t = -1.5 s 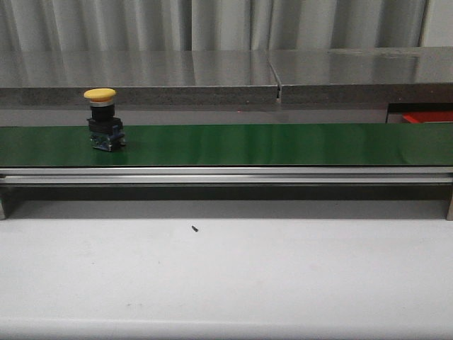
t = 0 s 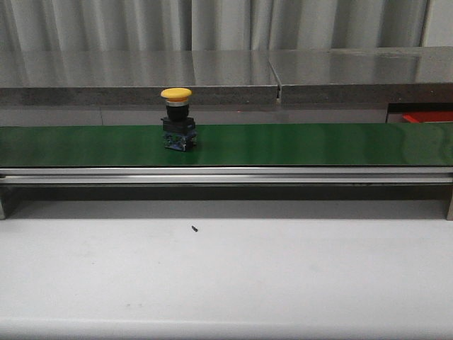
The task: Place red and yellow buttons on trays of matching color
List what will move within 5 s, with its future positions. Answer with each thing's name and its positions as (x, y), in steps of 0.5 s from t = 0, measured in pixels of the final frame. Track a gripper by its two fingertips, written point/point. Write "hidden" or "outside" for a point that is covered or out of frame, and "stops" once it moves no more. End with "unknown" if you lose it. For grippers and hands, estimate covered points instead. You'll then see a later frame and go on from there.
yellow push button: (178, 119) (206, 119) (233, 119) (259, 119) (283, 118) (308, 118) (335, 118) (362, 118) (388, 118) (414, 120) (435, 120)
red push button: hidden hidden (3, 120) (23, 120) (46, 120) (70, 120) (95, 120) (120, 120) (145, 120) (169, 120) (194, 120)
robot's right gripper: outside outside outside outside outside outside outside outside outside (415, 102)/outside (419, 113)/(444, 115)

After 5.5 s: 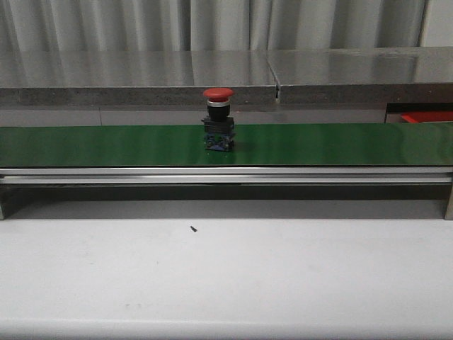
red push button: (219, 120) (245, 119) (271, 119) (297, 118) (324, 118) (350, 118) (372, 101) hidden hidden hidden hidden
robot's right gripper: outside outside outside outside (447, 83)/outside (362, 97)/(395, 96) (362, 102)/(383, 103) outside outside outside outside

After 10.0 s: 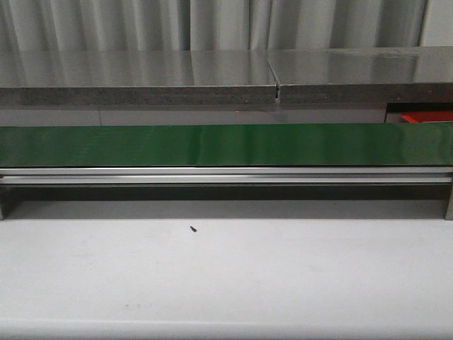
yellow push button: hidden hidden hidden hidden hidden (0, 113) (0, 116) (3, 120) (23, 120) (45, 119) (68, 119)

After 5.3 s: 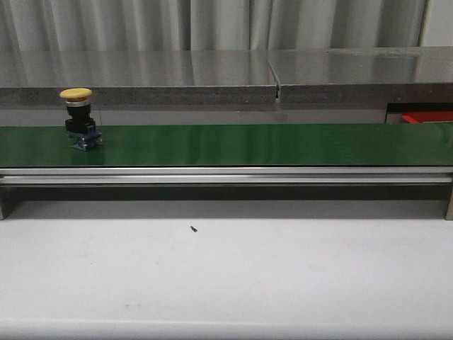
yellow push button: (81, 119) (105, 119) (131, 119) (157, 119) (181, 118) (204, 118) (228, 118) (251, 118) (276, 118) (302, 117) (327, 117)
red push button: hidden hidden hidden hidden hidden (2, 121) (14, 119) (34, 119) (59, 119) (83, 118) (108, 118)

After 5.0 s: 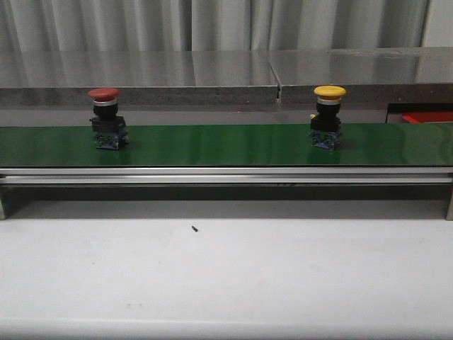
yellow push button: (327, 117) (353, 117) (379, 117) hidden hidden hidden hidden hidden hidden hidden hidden
red push button: (108, 118) (132, 118) (156, 118) (179, 118) (203, 118) (228, 118) (253, 117) (277, 117) (302, 117) (329, 116) (345, 116)
robot's right gripper: outside (444, 102)/outside (368, 112)/(406, 111) (390, 108)/(413, 110) outside outside outside outside outside (421, 102)/outside (368, 105)/(397, 102)

